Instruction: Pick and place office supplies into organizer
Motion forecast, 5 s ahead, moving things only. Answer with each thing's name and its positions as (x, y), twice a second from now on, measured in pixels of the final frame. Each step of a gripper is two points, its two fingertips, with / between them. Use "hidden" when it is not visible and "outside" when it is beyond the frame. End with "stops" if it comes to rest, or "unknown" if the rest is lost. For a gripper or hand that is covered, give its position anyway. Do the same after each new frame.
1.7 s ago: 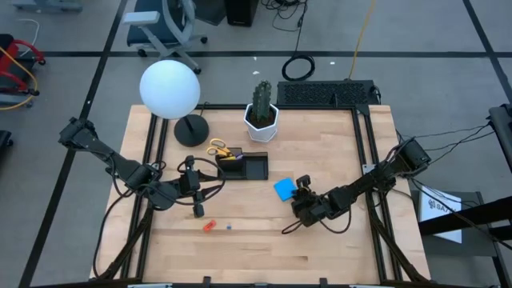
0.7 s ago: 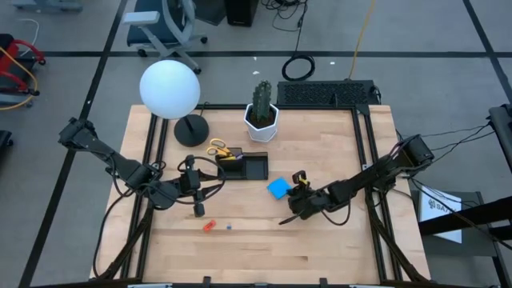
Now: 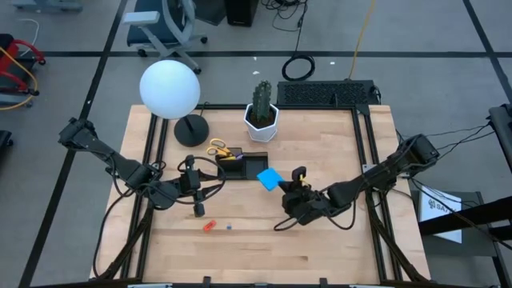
blue sticky note pad: (270, 178) (265, 171) (259, 165) (257, 165) stops
robot's left gripper: (222, 178)/(223, 184) (222, 178)/(223, 184) (222, 178)/(223, 184) (222, 178)/(223, 184) (222, 178)/(223, 184) (222, 178)/(223, 184) (223, 189)/(223, 195) (222, 191)/(222, 197) stops
robot's right gripper: (278, 183)/(278, 183) (266, 172)/(266, 172) (264, 168)/(264, 168) (262, 167)/(262, 167) (263, 168)/(263, 165) (261, 168)/(261, 163) (262, 156)/(263, 151) (283, 126)/(286, 122) (286, 124)/(289, 120) (264, 149)/(265, 143) (260, 158)/(260, 152)

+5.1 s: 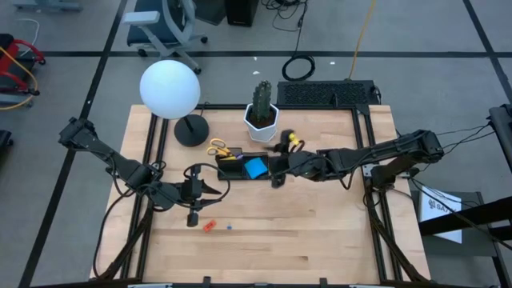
robot's left gripper: (222, 194)/(222, 200) (223, 193)/(222, 199) (223, 193)/(223, 199) (227, 194)/(226, 201) (226, 203)/(225, 209) (220, 211)/(216, 216) (223, 216)/(219, 219) (227, 226)/(222, 229) (230, 224)/(224, 225) (230, 227)/(224, 228) (232, 228)/(227, 228)
robot's right gripper: (260, 154)/(261, 148) (314, 84)/(321, 81) (322, 72)/(329, 70) stops

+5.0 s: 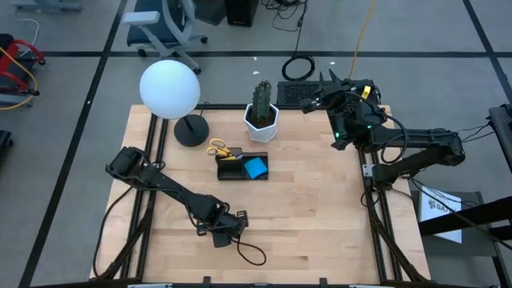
robot's left gripper: (232, 228)/(227, 228) (232, 228)/(226, 229) (233, 226)/(228, 228) (237, 224)/(233, 227) (242, 225)/(238, 229) (239, 223)/(237, 228) (237, 217)/(236, 223) stops

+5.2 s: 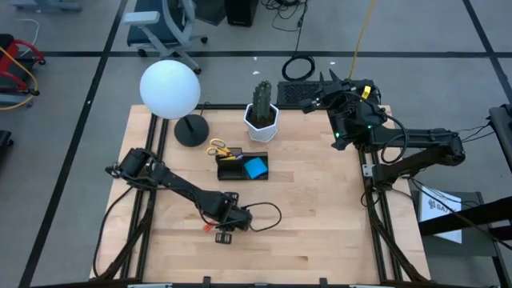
robot's left gripper: (233, 219)/(233, 225) (236, 215)/(234, 221) (237, 212)/(234, 217) (243, 211)/(239, 215) (238, 212)/(234, 215) (239, 215)/(235, 218) (242, 216)/(238, 219) (245, 217)/(241, 220) (245, 219)/(241, 223) (246, 221)/(245, 222) (247, 219)/(247, 219)

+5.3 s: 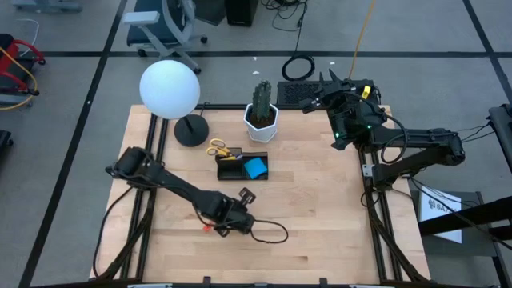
robot's left gripper: (245, 212)/(245, 212) (237, 190)/(237, 190) (235, 173)/(235, 173) (234, 168)/(234, 168) (235, 164)/(234, 169) (235, 180)/(233, 187) (231, 201)/(232, 207) (216, 217)/(219, 223) (211, 221)/(214, 227) (206, 224)/(210, 230) (197, 226)/(201, 231)

